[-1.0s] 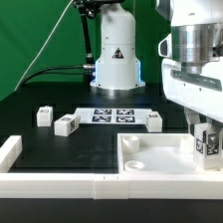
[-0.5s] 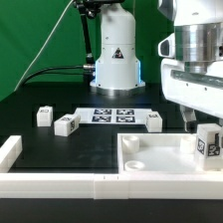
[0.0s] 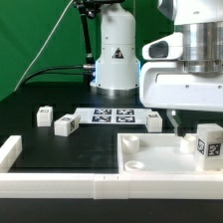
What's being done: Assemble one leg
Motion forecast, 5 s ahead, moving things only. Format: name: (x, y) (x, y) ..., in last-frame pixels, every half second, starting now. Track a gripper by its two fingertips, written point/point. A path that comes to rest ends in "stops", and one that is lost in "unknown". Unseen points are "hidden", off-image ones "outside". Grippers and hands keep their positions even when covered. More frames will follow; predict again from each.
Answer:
gripper: (186, 136)/outside (186, 139)/outside (197, 138)/(216, 138) (198, 137)/(217, 139) (200, 136)/(214, 141) (198, 134)/(218, 143) (191, 135)/outside (187, 138)/outside (195, 139)/(221, 138) (199, 138)/(219, 138) (200, 136)/(217, 140)

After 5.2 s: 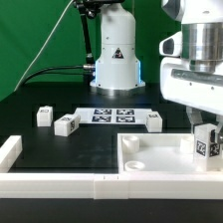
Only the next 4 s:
white table leg with tags: (207, 148) (209, 148) (209, 148) (209, 148) (208, 148) (204, 148) (187, 147) (179, 146) (183, 146)
white square tabletop: (173, 158) (173, 158) (173, 158) (173, 158) (172, 157) (169, 156) (154, 152) (150, 152) (150, 153)
gripper: (201, 136)/(215, 141) (193, 134)/(221, 143) (183, 137)/outside (181, 139)/(221, 138) (192, 139)/(212, 138) (195, 138)/(214, 139) (180, 134)/(198, 139) (170, 132)/(191, 140) (165, 129)/(198, 143)

